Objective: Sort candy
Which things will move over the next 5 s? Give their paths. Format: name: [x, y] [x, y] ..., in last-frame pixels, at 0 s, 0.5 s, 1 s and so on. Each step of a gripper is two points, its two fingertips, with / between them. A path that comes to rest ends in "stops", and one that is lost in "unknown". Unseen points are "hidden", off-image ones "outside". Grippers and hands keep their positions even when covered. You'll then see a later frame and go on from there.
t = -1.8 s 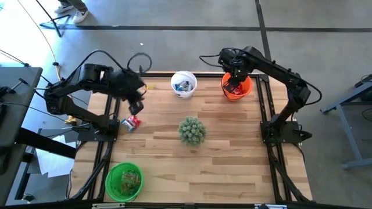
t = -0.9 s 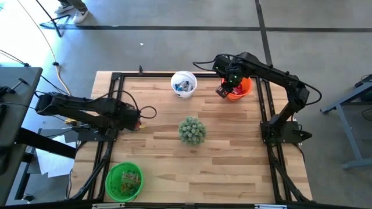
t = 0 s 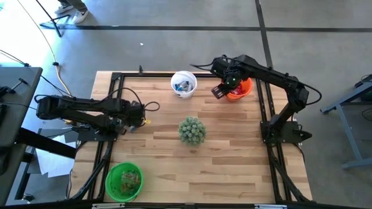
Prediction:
robot's left gripper: [134, 119]/[133, 121] [133, 121]/[132, 123] [140, 120]/[139, 122] [143, 117]/[142, 118] [146, 114]/[146, 114] [156, 108]/[156, 108] [168, 90]/[168, 90] [162, 103]/[162, 103] [163, 114]/[163, 116] [166, 113]/[167, 117] [168, 109]/[169, 114]
robot's right gripper: [224, 92]/[227, 90] [222, 95]/[226, 92] [222, 95]/[226, 92] [222, 95]/[226, 92] [222, 95]/[226, 92] [222, 95]/[225, 92] [202, 90]/[204, 86] [206, 94]/[209, 90] [209, 95]/[211, 91] stops

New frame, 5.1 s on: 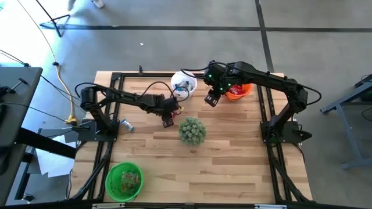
red candy packet: [171, 116] [171, 116] [172, 114] [172, 105] [172, 96] [173, 86] [173, 77] [173, 75] stops
robot's left gripper: [168, 110]/[169, 115] [169, 112]/[170, 116] [169, 114]/[169, 114] [170, 109]/[170, 109] [170, 95]/[170, 95] [171, 84]/[171, 84] [170, 75]/[170, 75] [170, 72]/[170, 72] stops
robot's right gripper: [210, 97]/[213, 93] [211, 97]/[213, 94] [211, 97]/[213, 94] [211, 97]/[213, 94] [199, 91]/[202, 87] [184, 81]/[187, 78] [181, 78]/[183, 76] [179, 73]/[181, 71] [178, 71]/[180, 70] [174, 75]/[176, 73] [172, 75]/[173, 74]

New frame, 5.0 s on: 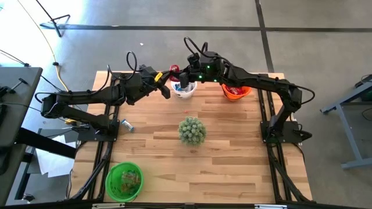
red candy packet: [174, 73] [173, 74] [179, 67] [214, 69] [230, 75] [232, 79] [234, 86] [235, 88] stops
robot's left gripper: [172, 72]/[172, 72] [167, 72]/[167, 72] [161, 75]/[161, 75] [155, 78]/[155, 78] [141, 71]/[141, 71] [134, 74]/[134, 74] [131, 113]/[131, 113] [130, 129]/[130, 129] [139, 128]/[141, 129] [139, 123]/[143, 123] [135, 125]/[138, 123]
robot's right gripper: [172, 75]/[173, 74] [172, 74]/[172, 74] [178, 68]/[178, 68] [212, 65]/[212, 65] [239, 75]/[239, 75] [240, 80]/[245, 77] [232, 88]/[238, 85] [230, 93]/[235, 90] stops

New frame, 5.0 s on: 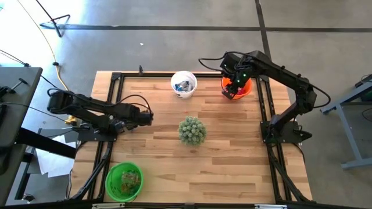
blue and white candy bar: [127, 125] hidden hidden [127, 125] hidden hidden hidden hidden [157, 73] [166, 67] [174, 64]
robot's left gripper: [135, 125]/[138, 123] [140, 124]/[143, 122] [130, 126]/[133, 123] [124, 129]/[127, 126] [125, 128]/[128, 126] [126, 127]/[129, 125] [131, 125]/[131, 125] [145, 113]/[145, 112] [153, 85]/[153, 85] [168, 71]/[168, 71] [176, 69]/[176, 69]
robot's right gripper: [230, 92]/[234, 87] [227, 81]/[231, 76] [227, 77]/[232, 72] [226, 75]/[230, 70] [225, 74]/[230, 70] [225, 74]/[229, 69] [224, 73]/[229, 69] [221, 70]/[226, 65] [202, 71]/[205, 67] [184, 73]/[185, 68] [179, 73]/[179, 67]

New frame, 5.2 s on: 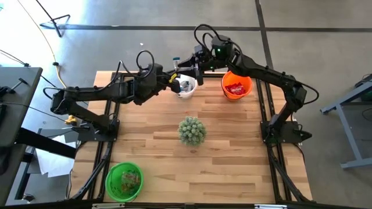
blue and white candy bar: [176, 65] [175, 64] [175, 64] [177, 64] [178, 63] [179, 64] [181, 62] [185, 64] [185, 77] [185, 84] [185, 86]
robot's left gripper: [178, 70]/[178, 70] [175, 69]/[176, 69] [176, 70]/[176, 70] [177, 69]/[177, 69] [179, 68]/[179, 68] [180, 68]/[180, 68] [181, 70]/[184, 71] [174, 67]/[177, 69] [161, 65]/[165, 67] [154, 66]/[159, 68] [141, 68]/[145, 70]
robot's right gripper: [179, 72]/[179, 66] [183, 64]/[183, 59] [181, 65]/[182, 60] [180, 64]/[181, 60] [178, 66]/[179, 62] [178, 64]/[178, 64] [179, 63]/[179, 63] [188, 57]/[188, 57] [185, 74]/[185, 73] stops

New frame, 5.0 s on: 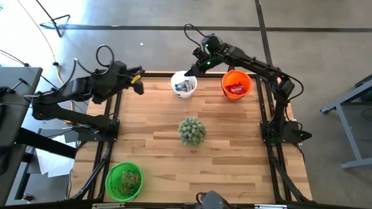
robot's left gripper: [141, 68]/[145, 70] [124, 71]/[127, 73] [117, 78]/[119, 80] [114, 73]/[116, 75] [114, 74]/[117, 76] [114, 74]/[117, 75] [115, 79]/[118, 81] stops
robot's right gripper: [184, 76]/[186, 75] [196, 70]/[198, 68] [207, 64]/[209, 63] [219, 63]/[222, 59] [222, 73]/[224, 69] [227, 80]/[226, 75] [235, 85]/[234, 80] [238, 86]/[238, 81] [235, 85]/[238, 81] [235, 89]/[238, 85] [234, 92]/[237, 88]

